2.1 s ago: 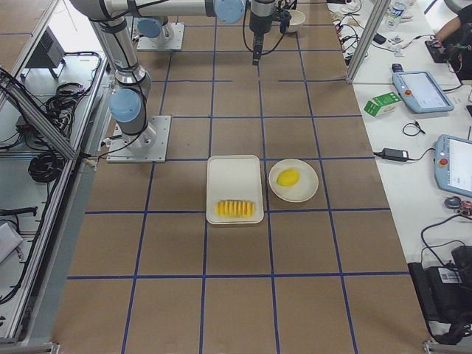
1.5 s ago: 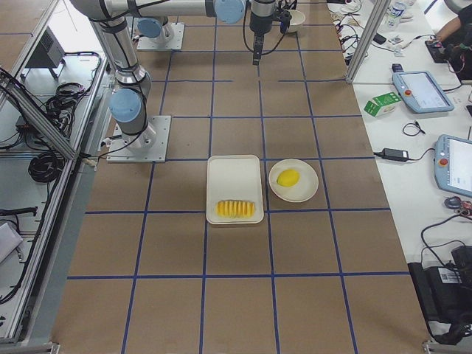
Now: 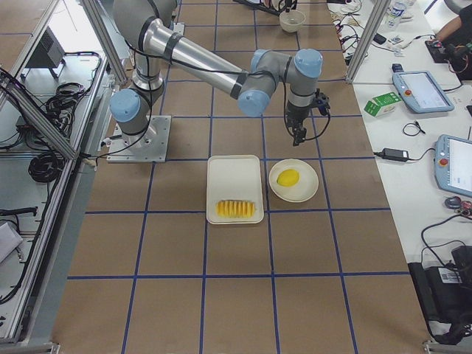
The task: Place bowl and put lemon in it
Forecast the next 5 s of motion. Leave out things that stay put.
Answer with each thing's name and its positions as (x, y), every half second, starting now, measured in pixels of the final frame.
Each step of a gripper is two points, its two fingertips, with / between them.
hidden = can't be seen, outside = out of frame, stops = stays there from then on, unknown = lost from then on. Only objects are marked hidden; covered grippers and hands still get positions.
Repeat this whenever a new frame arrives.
white bowl: (292, 21) (292, 21) (292, 21) (292, 21) (290, 22) hidden hidden hidden (268, 69) (265, 70) (262, 71)
yellow lemon: (288, 178) (288, 178) (288, 178) (288, 177) (288, 172) (287, 158) (287, 137) (287, 116) (286, 100) (283, 88) (279, 76)
left gripper: (296, 146)/(299, 138) (295, 161)/(296, 151) (294, 175)/(293, 164) (293, 185)/(290, 174) (292, 180)/(290, 168) (292, 166)/(289, 155) (290, 145)/(289, 134) (289, 124)/(288, 113) (287, 108)/(287, 97) (284, 95)/(284, 84) (279, 83)/(281, 72)
right gripper: (287, 13)/(288, 7) (287, 16)/(288, 10) (287, 19)/(288, 13) (287, 21)/(288, 15) (287, 19)/(288, 14) (285, 23)/(287, 18) (282, 31)/(284, 26) (280, 39)/(280, 35) (272, 57)/(273, 52) (268, 63)/(268, 58) (266, 60)/(267, 54)

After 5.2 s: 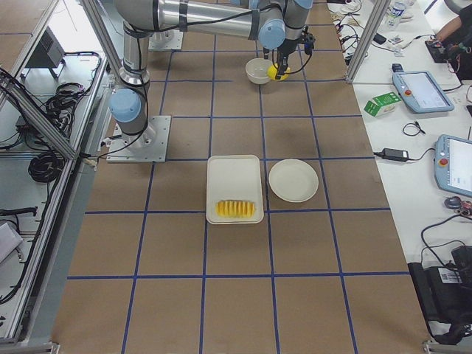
yellow lemon: (278, 72) (275, 68) (272, 65) (268, 64) (265, 66) (261, 70) stops
left gripper: (278, 79)/(280, 68) (275, 75)/(276, 64) (271, 71)/(272, 61) (268, 70)/(269, 60) (264, 73)/(265, 63) (260, 75)/(262, 66) stops

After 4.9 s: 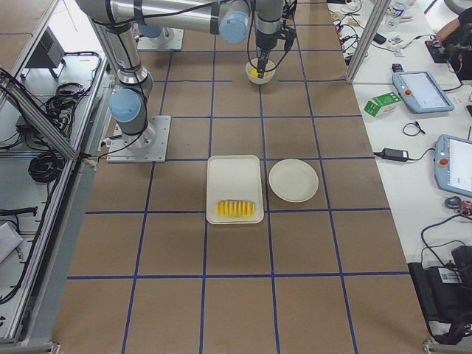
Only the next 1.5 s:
left gripper: (260, 78)/(261, 68) (257, 74)/(258, 65) (255, 70)/(255, 62) (252, 66)/(253, 59)

